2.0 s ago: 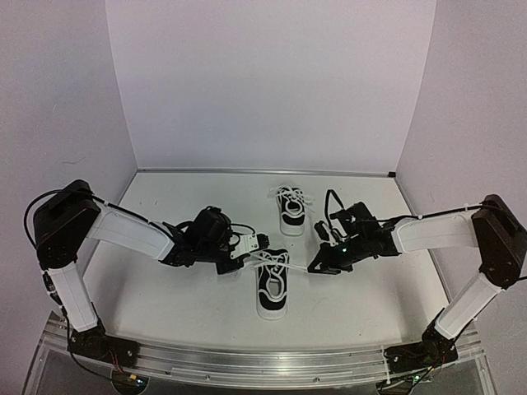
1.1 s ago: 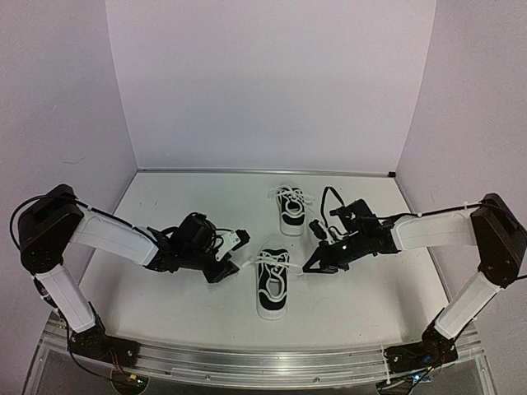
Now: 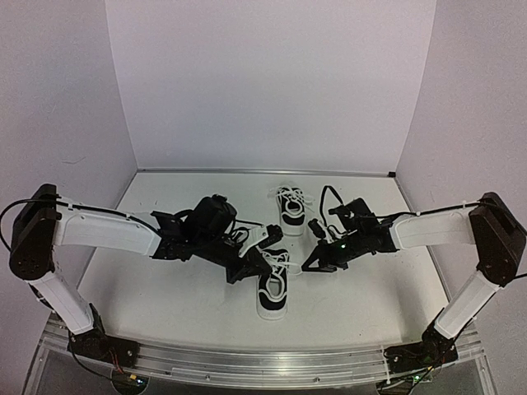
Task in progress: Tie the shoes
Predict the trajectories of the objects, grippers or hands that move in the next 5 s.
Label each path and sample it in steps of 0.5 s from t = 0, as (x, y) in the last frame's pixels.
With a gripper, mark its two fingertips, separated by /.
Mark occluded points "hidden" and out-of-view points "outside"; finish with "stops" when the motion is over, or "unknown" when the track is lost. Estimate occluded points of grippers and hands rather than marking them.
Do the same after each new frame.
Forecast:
left gripper: (272, 269)/(271, 272) (289, 265)/(288, 269) (270, 254)/(268, 258) (249, 241)/(251, 253) (254, 257)/(255, 268) (253, 266)/(255, 277) (256, 265)/(257, 278) (259, 263)/(260, 277) (259, 261)/(260, 277) (263, 262)/(264, 269) (255, 259)/(256, 262)
right gripper: (301, 267)/(302, 270) (301, 267)/(302, 269) (301, 266)/(302, 268) (298, 266)/(299, 269) (295, 265)/(296, 268) (292, 266)/(294, 269) stops

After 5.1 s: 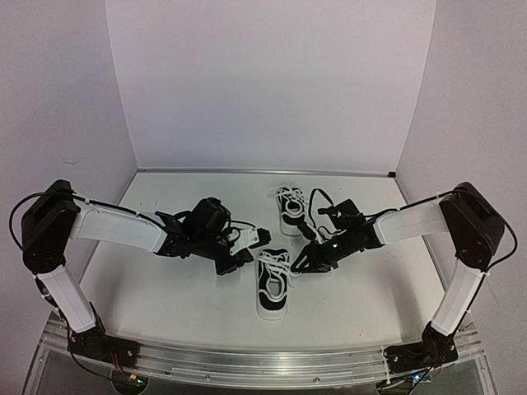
left gripper: (253, 258)/(254, 260) (247, 259)/(247, 261) (240, 265)/(240, 267) (233, 263)/(236, 272) (249, 259)/(249, 261) (262, 264)/(263, 267) (259, 263)/(260, 265) (255, 261)/(255, 263) (253, 260)/(253, 262) (253, 260)/(253, 262) (250, 249)/(251, 252)
right gripper: (290, 268)/(291, 271) (290, 267)/(291, 271) (284, 263)/(286, 265) (287, 265)/(291, 268) (287, 265)/(291, 268) (287, 264)/(291, 267) (292, 264)/(295, 266) (298, 264)/(299, 266) (301, 264)/(302, 266) (297, 261)/(298, 264) (290, 237)/(291, 239)

